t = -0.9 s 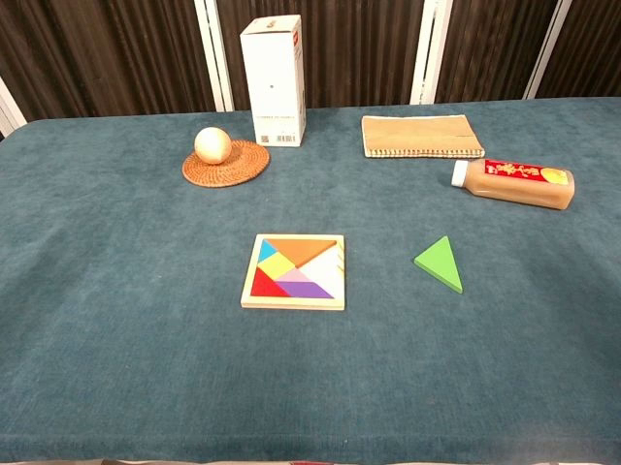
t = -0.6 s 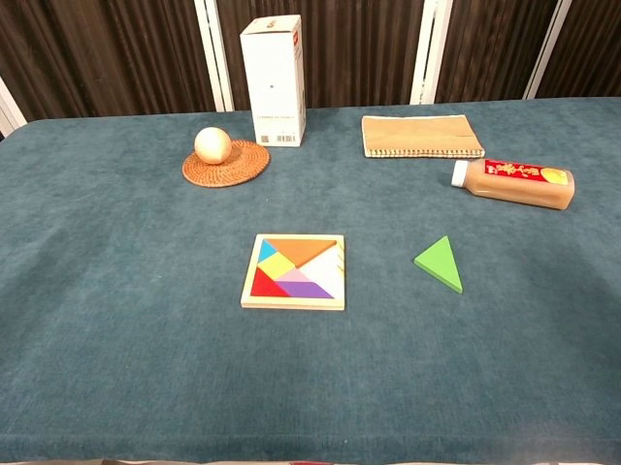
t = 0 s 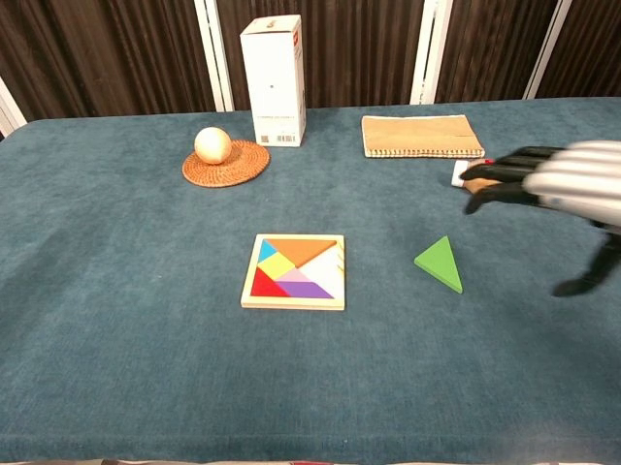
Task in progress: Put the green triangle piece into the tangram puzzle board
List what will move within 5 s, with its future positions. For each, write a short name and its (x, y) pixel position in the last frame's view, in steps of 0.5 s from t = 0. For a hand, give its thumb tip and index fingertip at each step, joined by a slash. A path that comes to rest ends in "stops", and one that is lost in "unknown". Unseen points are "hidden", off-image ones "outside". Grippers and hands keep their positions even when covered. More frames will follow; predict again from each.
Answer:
green triangle piece: (441, 263) (441, 263) (441, 263) (440, 263) (439, 263) (426, 251) (352, 234) (334, 250) (323, 262) (321, 268) (321, 271)
five-fingered robot hand: (555, 292)/(467, 211) (505, 282)/(442, 232) (479, 281)/(428, 242) (462, 275)/(424, 246) (458, 275)/(424, 249) (443, 262)/(413, 234) (370, 245)/(343, 214) (351, 258)/(324, 229) (341, 269)/(312, 241) (339, 276)/(309, 247) (339, 279)/(309, 250)

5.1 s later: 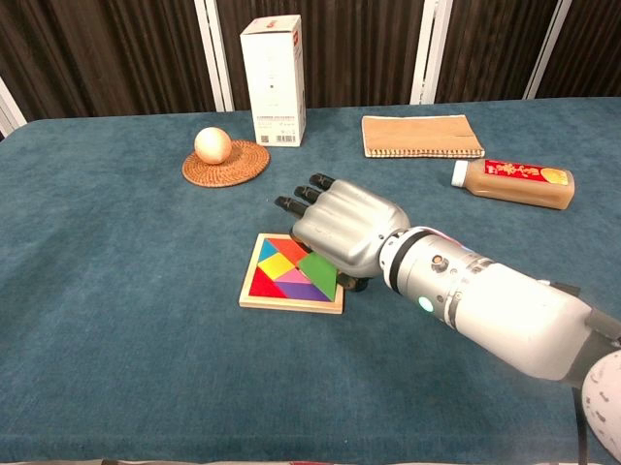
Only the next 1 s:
five-fingered robot hand: (339, 279)/(309, 251) (343, 277)/(312, 249) (343, 271)/(304, 235)

